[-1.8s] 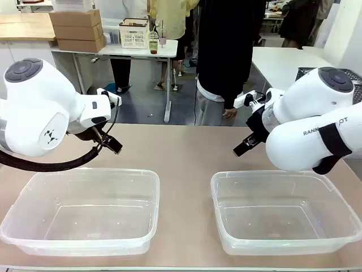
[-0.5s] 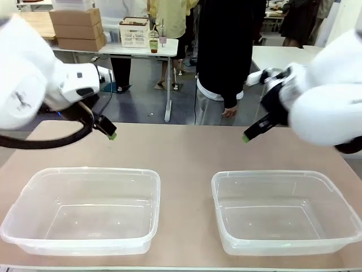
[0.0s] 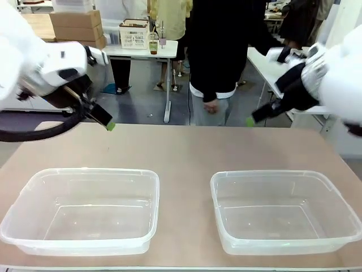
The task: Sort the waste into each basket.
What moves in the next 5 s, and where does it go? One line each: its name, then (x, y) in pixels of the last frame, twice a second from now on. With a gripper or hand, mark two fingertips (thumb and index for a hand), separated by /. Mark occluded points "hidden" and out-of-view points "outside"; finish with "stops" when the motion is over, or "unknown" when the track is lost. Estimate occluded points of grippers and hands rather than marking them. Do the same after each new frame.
dark gray lattice basket: hidden (333, 92) (320, 112) (305, 134) (301, 140) stops
crushed red can: hidden (316, 83) (313, 100) (309, 122) (307, 129) (301, 129) (293, 128) (285, 126) (276, 124) (277, 124) hidden
crushed black can: hidden (316, 87) (303, 100) (292, 119) (291, 126) (289, 123) hidden hidden hidden hidden hidden
crushed red can: hidden hidden (318, 120) (313, 131) (310, 139) (307, 139) (303, 138) (299, 137) (295, 137) hidden hidden
clear plastic cup: hidden (339, 88) (327, 110) (308, 136) (301, 144) (300, 144) (298, 142) (296, 140) (294, 137) (292, 136) (291, 135)
tall clear plastic bottle: hidden hidden (303, 125) (296, 134) (292, 141) (292, 141) (293, 141) (296, 141) (298, 142) stops
hand on the left: (217, 108)/(214, 113) (192, 115)/(189, 121) (183, 119)/(180, 124) (193, 121)/(190, 125) (222, 111)/(215, 116) (273, 118)/(267, 123) outside outside outside (281, 121)/(275, 126) outside
hand on the right: (297, 56)/(303, 58) (307, 71)/(315, 69) (315, 93)/(325, 90) (315, 114)/(329, 111) (298, 115)/(314, 126) (298, 121)/(312, 134) (299, 124)/(311, 134) (299, 124)/(309, 132) (300, 125)/(307, 130) (293, 123)/(301, 127) outside
robot's left gripper: (109, 128)/(88, 116) (54, 73)/(50, 85) (61, 79)/(56, 89) (56, 77)/(51, 87) (43, 104)/(32, 110) (10, 152)/outside (14, 150)/outside (33, 151)/outside (37, 150)/(1, 150) (47, 173)/(9, 171) (51, 188)/(12, 188)
robot's right gripper: (270, 118)/(249, 126) (329, 85)/(329, 65) (323, 89)/(321, 69) (328, 88)/(326, 68) (271, 92)/(261, 72) (176, 164)/(142, 164) (179, 165)/(144, 167) (158, 201)/(120, 194) (156, 199)/(119, 193) (156, 199)/(118, 193) (162, 206)/(124, 202)

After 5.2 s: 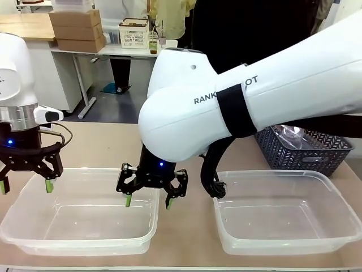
clear plastic bin: (84, 211) (84, 211) (86, 211) (86, 201) (89, 188) (102, 165) (111, 164) (153, 146) (198, 147) stops
clear plastic cup: (291, 134) (291, 138) hidden hidden (309, 139) (310, 146) stops
hand on the left: outside outside outside outside outside (296, 122)/(288, 128) (287, 110)/(283, 117) (270, 100)/(268, 108) (260, 94)/(259, 99) (256, 97)/(253, 106) (260, 97)/(254, 106)
robot's left gripper: (47, 192)/(8, 192) (35, 197)/(30, 197) (36, 196)/(26, 196) (31, 195)/(28, 195) (27, 173)/(23, 174) (36, 138)/(32, 139) (36, 151)/(32, 152) (97, 105)/(94, 106) (132, 124)/(129, 125) (133, 121)/(129, 122) (134, 127)/(130, 128)
robot's right gripper: (165, 208)/(128, 204) (164, 210)/(137, 208) (161, 213)/(152, 213) (158, 211)/(156, 210) (165, 190)/(163, 190) (191, 164)/(189, 163) (189, 165)/(187, 165) (229, 143)/(227, 143) (262, 146)/(260, 146) (260, 149)/(258, 149) (262, 148)/(260, 147)

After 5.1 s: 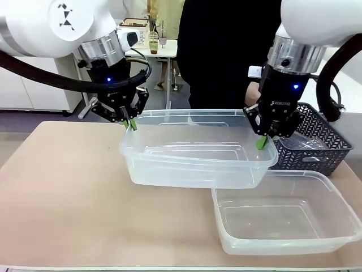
clear plastic bin: (198, 148) (198, 148) (198, 148) (198, 148) (198, 148) (198, 148) (198, 148) (198, 148) (198, 148) (197, 147) (192, 140)
crushed red can: hidden (207, 62) (184, 123) (175, 147) (174, 147) (169, 147) (168, 147) (168, 147) (167, 147) (166, 145) (163, 138)
crushed black can: hidden hidden hidden (242, 83) (207, 88) (202, 142) (202, 142) (201, 142) (200, 142) (199, 140) (195, 133)
crushed red can: hidden hidden hidden hidden hidden hidden (254, 88) (236, 121) (218, 153) (209, 165) (204, 157)
hand on the left: (260, 97)/(255, 107) (203, 58)/(215, 71) (209, 78)/(206, 89) (238, 63)/(239, 75) (206, 74)/(203, 94) (229, 93)/(222, 102) (250, 81)/(249, 90) (223, 87)/(220, 97) (195, 94)/(190, 103) (170, 91)/(167, 112) (148, 87)/(150, 118)
hand on the right: outside outside (294, 91)/(301, 99) outside outside outside outside outside (303, 85)/(301, 98) (279, 86)/(272, 108) (243, 90)/(228, 120)
robot's left gripper: (134, 127)/(130, 128) (134, 127)/(130, 128) (134, 127)/(130, 128) (134, 127)/(130, 128) (134, 127)/(130, 128) (134, 127)/(130, 128) (134, 127)/(130, 128) (134, 127)/(130, 128) (134, 127)/(130, 128) (134, 127)/(130, 128) (131, 116)/(128, 117)
robot's right gripper: (262, 148)/(260, 147) (262, 148)/(260, 147) (262, 148)/(260, 147) (262, 148)/(260, 147) (262, 148)/(260, 147) (262, 148)/(260, 147) (262, 148)/(260, 147) (262, 148)/(260, 147) (262, 148)/(260, 148) (262, 148)/(260, 148) (253, 136)/(251, 136)

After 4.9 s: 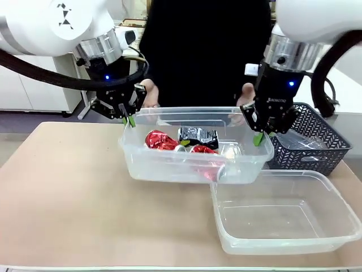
clear plastic bin: (196, 145) (178, 120) (179, 120) (179, 120) (179, 120) (181, 120) (181, 120) (183, 121) (184, 120) (171, 116) (118, 99)
crushed red can: (165, 143) (154, 116) (156, 118) (156, 118) (157, 118) (159, 118) (159, 118) (161, 120) (163, 119) (154, 115) (113, 97)
crushed black can: (198, 138) (184, 114) (185, 116) (185, 116) (186, 116) (187, 117) (187, 117) (188, 117) (189, 117) (180, 112) (129, 97)
crushed red can: (208, 163) (191, 134) (196, 131) (196, 131) (198, 131) (200, 130) (200, 130) (201, 131) (203, 131) (188, 126) (122, 94)
hand on the left: (150, 85)/(152, 119) (140, 96)/(141, 116) (139, 95)/(141, 116) (139, 95)/(141, 116) (139, 92)/(143, 115) (140, 87)/(145, 112) (139, 87)/(145, 112) (140, 87)/(147, 112) (137, 87)/(148, 112) (123, 84)/(119, 114) (84, 88)/(76, 91)
hand on the right: (248, 87)/(233, 120) (223, 102)/(206, 118) (224, 101)/(210, 121) (224, 101)/(210, 121) (224, 99)/(211, 121) (225, 94)/(213, 121) (224, 94)/(212, 121) (225, 94)/(214, 121) (227, 91)/(215, 120) (222, 97)/(206, 117) (170, 99)/(153, 125)
robot's left gripper: (133, 123)/(129, 124) (130, 96)/(127, 97) (131, 98)/(128, 99) (132, 97)/(127, 99) (144, 90)/(118, 96) (144, 85)/(117, 92) (145, 86)/(117, 93) (146, 86)/(117, 93) (190, 90)/(158, 99) (241, 114)/(206, 124) (231, 117)/(196, 126)
robot's right gripper: (259, 143)/(257, 143) (232, 121)/(231, 121) (233, 122)/(232, 122) (235, 122)/(231, 121) (251, 117)/(225, 112) (250, 110)/(225, 104) (251, 111)/(223, 104) (251, 110)/(223, 103) (305, 121)/(274, 116) (355, 140)/(320, 133) (345, 145)/(310, 140)

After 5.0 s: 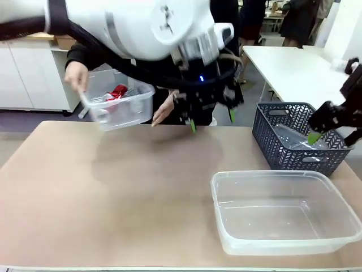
clear plastic bin: (118, 99) (58, 127) (56, 134) stops
clear plastic bin: (283, 212) (283, 212) (283, 212) (283, 212) (283, 212) (285, 214) (288, 215) (288, 211) (245, 182) (202, 163) (189, 163)
crushed red can: (113, 97) (53, 132) (50, 141) stops
crushed black can: (129, 97) (80, 128) (77, 138) stops
crushed red can: (122, 94) (79, 119) (75, 126) stops
clear plastic cup: (310, 146) (310, 146) (310, 146) (310, 146) (310, 146) (308, 144) (305, 138) (304, 128) hidden (294, 142) (291, 143)
tall clear plastic bottle: (294, 141) (294, 141) (294, 141) (294, 141) (294, 141) (294, 141) (295, 141) (297, 143) (306, 142) (309, 140) (310, 140)
hand on the left: (84, 88)/(76, 91) (43, 107)/(48, 108) outside (139, 120)/(135, 123) (265, 111)/(260, 120) (306, 137)/(297, 142) (307, 125)/(297, 130) (311, 114)/(303, 124) (290, 116)/(284, 123) (289, 132)/(282, 135) (283, 134)/(276, 133)
hand on the right: (170, 99)/(153, 125) (189, 107)/(175, 108) outside outside (290, 119)/(312, 133) (294, 118)/(312, 131) outside outside outside (286, 116)/(312, 133) (288, 123)/(316, 137)
robot's left gripper: (231, 117)/(196, 126) (249, 171)/(212, 175) (243, 190)/(208, 191) (245, 196)/(209, 196) (236, 210)/(208, 205) (226, 212)/(211, 209) (219, 209)/(217, 209) (216, 200)/(214, 200) (177, 182)/(174, 182) (129, 160)/(126, 160) (127, 157)/(125, 157)
robot's right gripper: (345, 145)/(310, 140) (355, 154)/(321, 155) outside/(334, 178) outside/(335, 192) (360, 197)/(333, 202) (350, 205)/(333, 207) (343, 205)/(339, 206) (348, 204)/(346, 204) (319, 172)/(317, 172) (262, 154)/(260, 154) (248, 153)/(246, 153)

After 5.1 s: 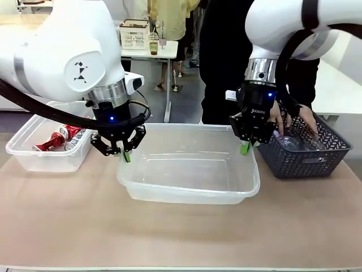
small bottle with pink label: (280, 138) (281, 136) (239, 138) (197, 140) (170, 154) (168, 177) (169, 184) stops
clear plastic cup: (290, 144) (291, 139) (287, 131) (283, 124) (280, 119) hidden (181, 121) (167, 161) (166, 163) (164, 165) (154, 162)
tall clear plastic bottle: (310, 140) (310, 140) (310, 139) (309, 138) (309, 138) (309, 138) (307, 136) (290, 137) (253, 145) (216, 154) (203, 159)
hand on the left: (282, 133)/(274, 132) (288, 134)/(278, 133) (246, 129)/(235, 130) (203, 123)/(192, 126) (193, 96)/(188, 106) (206, 74)/(200, 89) (187, 105)/(170, 112) (185, 117)/(173, 123) (194, 120)/(184, 131) (203, 122)/(195, 138) (156, 82)/(169, 92)
hand on the right: (288, 125)/(317, 138) (286, 118)/(300, 134) (281, 114)/(297, 126) (277, 110)/(294, 118) (274, 108)/(292, 113) outside (286, 123)/(315, 128) (277, 120)/(302, 123) (260, 111)/(277, 116) (242, 103)/(251, 109) (226, 88)/(223, 103)
robot's right gripper: (246, 153)/(244, 153) (240, 148)/(239, 147) stops

